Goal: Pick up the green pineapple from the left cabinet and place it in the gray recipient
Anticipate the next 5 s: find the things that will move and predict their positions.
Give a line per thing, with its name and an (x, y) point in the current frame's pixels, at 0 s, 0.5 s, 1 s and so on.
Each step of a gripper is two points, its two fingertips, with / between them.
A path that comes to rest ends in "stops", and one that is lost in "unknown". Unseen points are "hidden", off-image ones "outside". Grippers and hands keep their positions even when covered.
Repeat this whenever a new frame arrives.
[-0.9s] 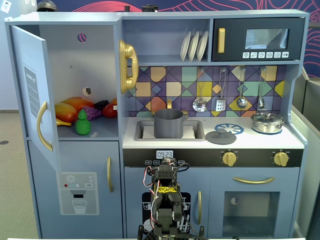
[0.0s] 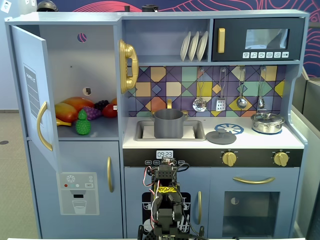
green toy pineapple: (83, 124) (83, 124) (83, 124) (83, 124) (83, 123) (84, 123) (85, 123) (91, 121) (119, 109) (148, 104) hidden
black robot gripper: (163, 169)/(166, 169) (114, 159)/(117, 159) (85, 144)/(99, 139) (76, 134)/(98, 125) (72, 130)/(94, 121) (74, 128)/(93, 121) (76, 126)/(92, 121) (82, 123)/(97, 119) (110, 110)/(125, 108) (139, 103)/(154, 102) (157, 106)/(174, 106)

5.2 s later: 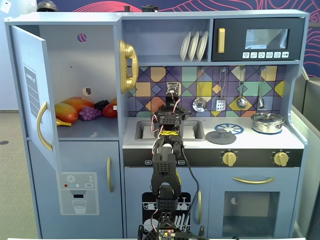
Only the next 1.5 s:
black robot gripper: (161, 107)/(179, 107) (152, 116)/(178, 115) (158, 146)/(172, 145) (163, 169)/(166, 169)

